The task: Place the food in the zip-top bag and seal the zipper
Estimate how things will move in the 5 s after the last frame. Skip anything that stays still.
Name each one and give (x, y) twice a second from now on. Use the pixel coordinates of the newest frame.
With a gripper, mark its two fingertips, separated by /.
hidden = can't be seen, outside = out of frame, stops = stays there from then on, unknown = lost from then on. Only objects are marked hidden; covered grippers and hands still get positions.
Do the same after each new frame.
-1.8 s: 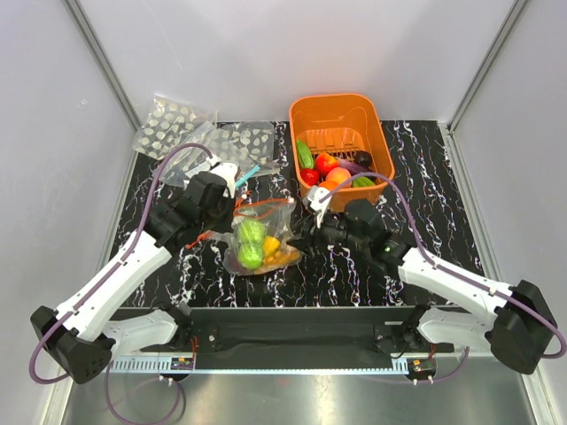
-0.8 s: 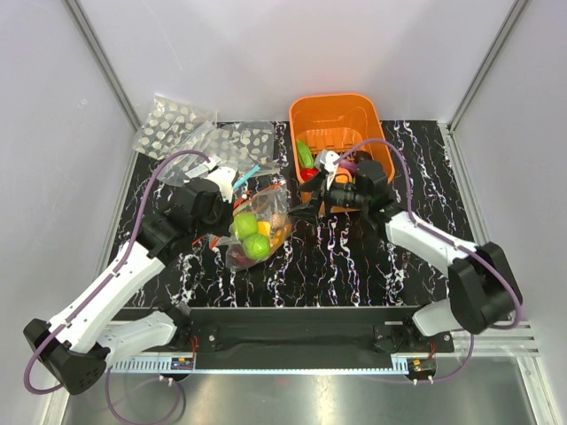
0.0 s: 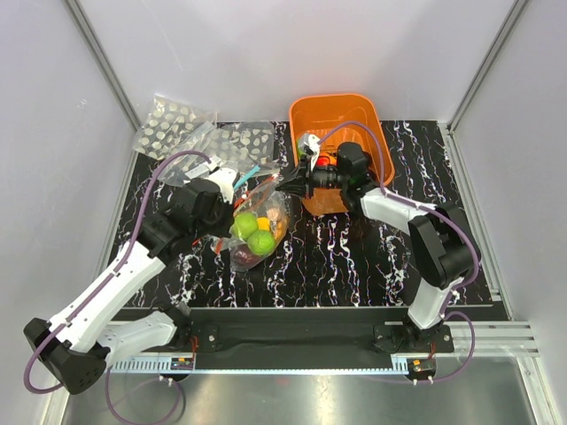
clear zip-top bag of food with orange zipper: (256, 225) (254, 235) (258, 242) (263, 247) (263, 247) (264, 247) (265, 247) (264, 248) (266, 251) (267, 254) (268, 256)
robot's left gripper: (233, 219)/(233, 219) (228, 196)/(255, 206) (266, 195)/(277, 202) (279, 202)/(292, 213) (279, 199)/(289, 208) (284, 204)/(286, 206) (284, 208)/(284, 208) (283, 209)/(283, 209) (285, 216)/(286, 216) (285, 217)/(288, 221) (283, 215)/(291, 226)
robot's right gripper: (276, 188)/(276, 188) (270, 201)/(270, 201) (279, 216)/(279, 216) (285, 219)/(285, 219) (284, 220)/(284, 220) (284, 220)/(284, 220) (285, 224)/(288, 219) (289, 232)/(295, 215) (289, 232)/(291, 212) (287, 227)/(287, 227) (287, 230)/(287, 230)

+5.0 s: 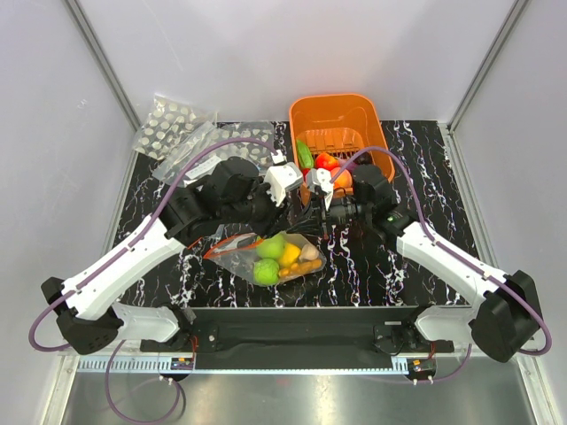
clear zip-top bag of food with orange zipper: (268, 256) (268, 257) (272, 256) (274, 256) (273, 256) (286, 252) (297, 247) (311, 235) (332, 228) (347, 225) (346, 227)
robot's left gripper: (283, 215)/(290, 225) (289, 223)/(290, 224) (289, 223)/(293, 228) (289, 223)/(295, 232) (292, 226)/(293, 228) (299, 223)/(300, 225) (300, 226)/(301, 229) (302, 225)/(303, 227) (302, 230)/(303, 232) (303, 231)/(304, 233) (290, 215)/(296, 221)
robot's right gripper: (287, 230)/(287, 230) (288, 231)/(288, 231) (291, 225)/(291, 225) (292, 227)/(292, 227) (292, 227)/(292, 227) (304, 219)/(304, 219) (321, 209)/(321, 209) (349, 190)/(349, 190) (377, 188)/(377, 188) (394, 191)/(394, 191) (391, 192)/(394, 192)

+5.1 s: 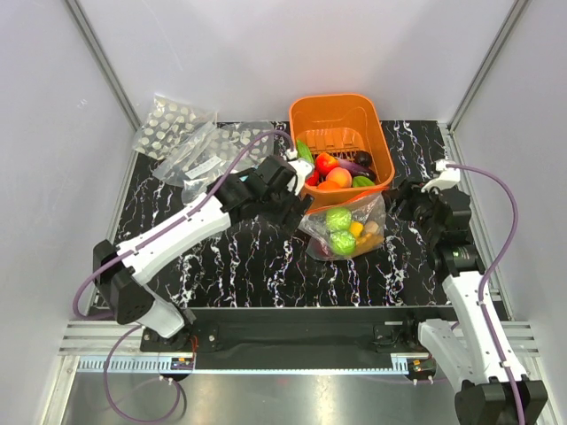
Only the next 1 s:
robot's left gripper: (274, 208)/(297, 225) (232, 215)/(262, 230) (209, 242)/(239, 251)
robot's right gripper: (384, 191)/(404, 194) (407, 192)/(435, 203) (421, 218)/(443, 236)

